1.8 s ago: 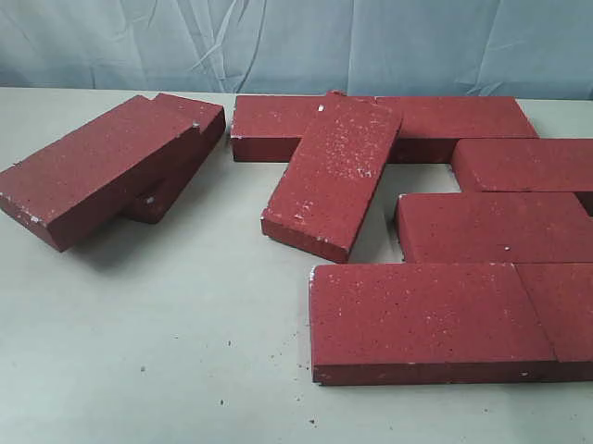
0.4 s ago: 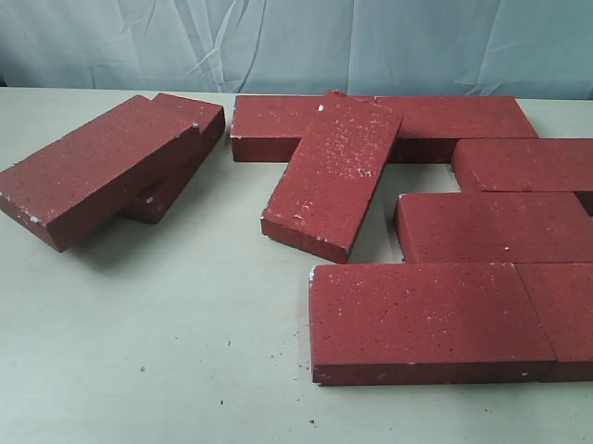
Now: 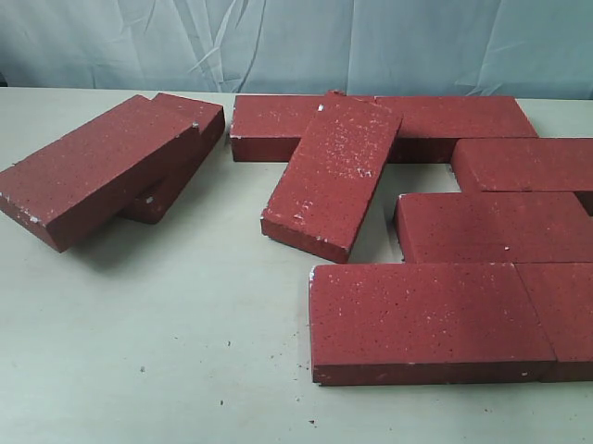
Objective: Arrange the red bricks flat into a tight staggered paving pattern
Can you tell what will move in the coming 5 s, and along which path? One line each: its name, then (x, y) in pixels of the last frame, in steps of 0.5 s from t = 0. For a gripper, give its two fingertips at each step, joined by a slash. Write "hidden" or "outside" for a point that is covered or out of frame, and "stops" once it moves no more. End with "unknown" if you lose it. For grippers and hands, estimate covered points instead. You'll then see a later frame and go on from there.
white-speckled red brick: (332, 176) (332, 176) (332, 176) (332, 176) (332, 176) (332, 176) (332, 176) (332, 176) (332, 176) (333, 174) (323, 161)
robot's left gripper: outside outside outside outside outside (86, 99)/(86, 99) (205, 192)/(205, 193) (258, 235)/(258, 235) (290, 251)/(290, 251) (295, 249)/(295, 249) (295, 241)/(296, 241)
robot's right gripper: outside (491, 36)/(491, 36) (432, 61)/(432, 61) (417, 71)/(417, 71) (416, 73)/(416, 73) (416, 71)/(416, 71) (415, 70)/(415, 70) (401, 70)/(401, 70) (391, 90)/(391, 90) (391, 93)/(391, 93) (390, 102)/(390, 102)

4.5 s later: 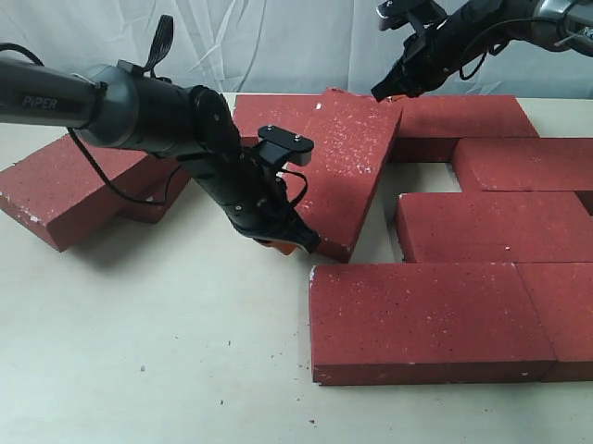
white-speckled red brick: (333, 174) (323, 161) (314, 149) (305, 136) (296, 167) (300, 187) (300, 187) (300, 187) (300, 187) (300, 187) (306, 188)
robot's left gripper: (295, 249)/(295, 249) (295, 241)/(296, 241) (244, 162)/(245, 162) (211, 153)/(211, 153) (202, 168)/(202, 169) (201, 161)/(201, 161) (180, 172)/(180, 172) (185, 197)/(185, 197) (196, 201)/(197, 201) (202, 204)/(202, 204) (213, 202)/(213, 202)
robot's right gripper: (391, 93)/(391, 93) (390, 102)/(390, 102) (403, 81)/(403, 81) (394, 123)/(394, 123) (389, 164)/(390, 164) (398, 168)/(398, 168) (368, 129)/(368, 129) (320, 211)/(320, 211) (329, 239)/(329, 239) stops

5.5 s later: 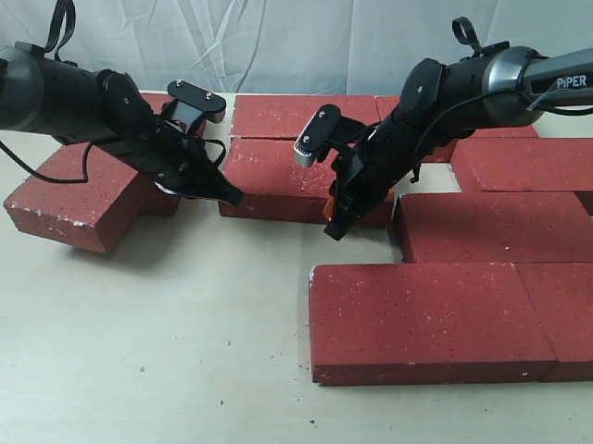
white-speckled red brick: (308, 179) (309, 176) (313, 175) (320, 175) (324, 175) (333, 175) (338, 175) (338, 175) (344, 175) (354, 176) (356, 176)
red brick with chipped edges: (109, 166) (109, 166) (109, 166) (109, 166) (109, 166) (109, 166) (109, 166) (109, 166) (118, 162) (128, 157) (124, 160)
robot's left gripper: (216, 194)/(216, 194) (220, 194)/(220, 194) (231, 193)/(231, 193) (235, 195)/(235, 195) (239, 191)/(239, 191) (258, 191)/(259, 191) (266, 185)/(267, 185) (232, 153)/(232, 153) (246, 175)/(246, 175) (270, 179)/(271, 179) (239, 153)/(239, 153)
robot's right gripper: (330, 216)/(330, 216) (339, 210)/(339, 210) (353, 220)/(353, 220) (367, 209)/(367, 209) (398, 176)/(398, 176) (437, 157)/(437, 157) (437, 154)/(437, 154) (433, 150)/(433, 150) stops

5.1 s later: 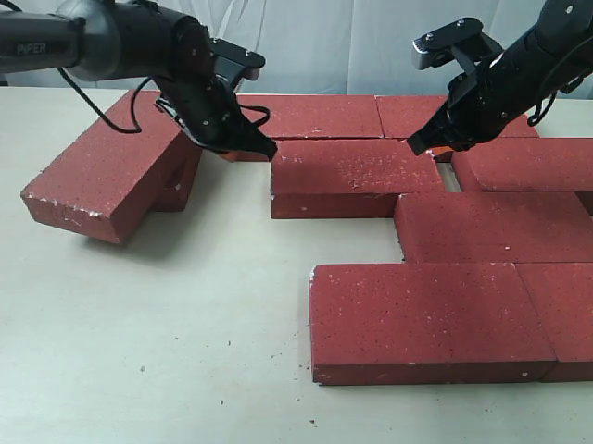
white-speckled red brick: (356, 176) (360, 175) (370, 175) (385, 176) stops
red brick with chipped edges: (122, 161) (122, 161) (122, 161) (122, 161) (122, 161) (122, 161) (122, 161) (122, 161) (122, 161) (121, 160) (108, 144)
robot's left gripper: (236, 156)/(236, 156) (275, 172)/(275, 172) (286, 176)/(286, 176) (306, 176)/(306, 176) (182, 55)/(183, 55) outside outside (2, 186)/(38, 148) (21, 194)/(61, 160) (55, 200)/(97, 168) (48, 181)/(82, 157)
robot's right gripper: (431, 149)/(431, 149) (430, 147)/(430, 147) (430, 147)/(430, 147) (429, 146)/(429, 146) (415, 142)/(415, 142) (354, 161)/(354, 161) stops

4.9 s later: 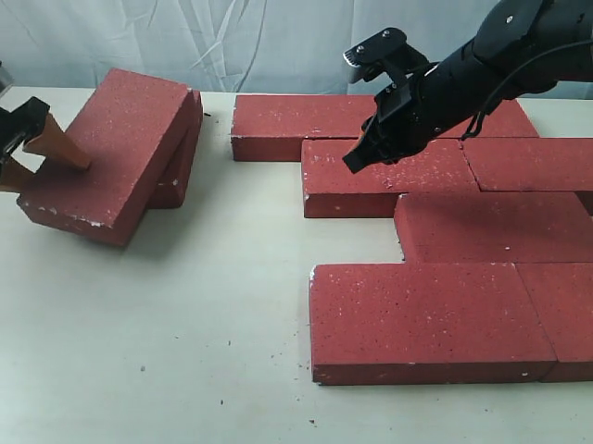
red brick with chipped edges: (110, 154) (98, 100) (114, 151) (131, 202) (138, 224) (139, 226) (139, 226) (139, 226) (141, 226) (150, 228) (161, 232)
robot's left gripper: (52, 192)/(86, 167) (36, 130)/(70, 115) (78, 147)/(97, 165) (85, 165)/(101, 188) (15, 149)/(47, 177) (10, 156)/(11, 156) outside outside (33, 232)/(34, 232) (34, 228)/(35, 228) (66, 221)/(67, 221)
robot's right gripper: (354, 157)/(354, 157) (355, 155)/(355, 155) (355, 154)/(355, 154) (355, 153)/(355, 153) (353, 152)/(353, 152) (303, 166)/(303, 166) (273, 142)/(273, 142) (267, 164)/(267, 164) (257, 188)/(257, 188) (240, 202)/(240, 202) (280, 224)/(280, 224)

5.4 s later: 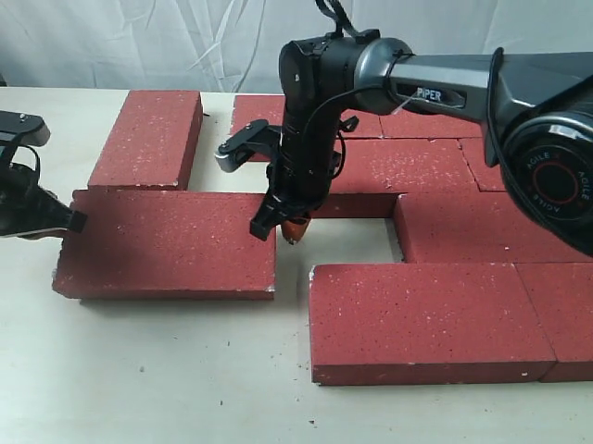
red brick with chipped edges: (169, 244) (194, 265) (196, 264) (201, 261) (202, 260) (203, 258) (204, 253) (206, 245) (211, 237) stops
robot's left gripper: (71, 228)/(72, 228) (74, 236)/(75, 236) (94, 253)/(95, 254) (101, 249)/(102, 249) (92, 245)/(92, 245) (110, 239)/(110, 239) (109, 237)/(110, 238) (106, 233)/(106, 233) (104, 233)/(105, 233) stops
robot's right gripper: (288, 240)/(288, 240) (314, 230)/(314, 230) (282, 247)/(282, 247) (231, 325)/(231, 325) (246, 350)/(246, 350) (241, 323)/(241, 323) (245, 299)/(245, 299) (241, 284)/(241, 284) (245, 249)/(245, 249) (260, 139)/(260, 139) (266, 170)/(266, 170)

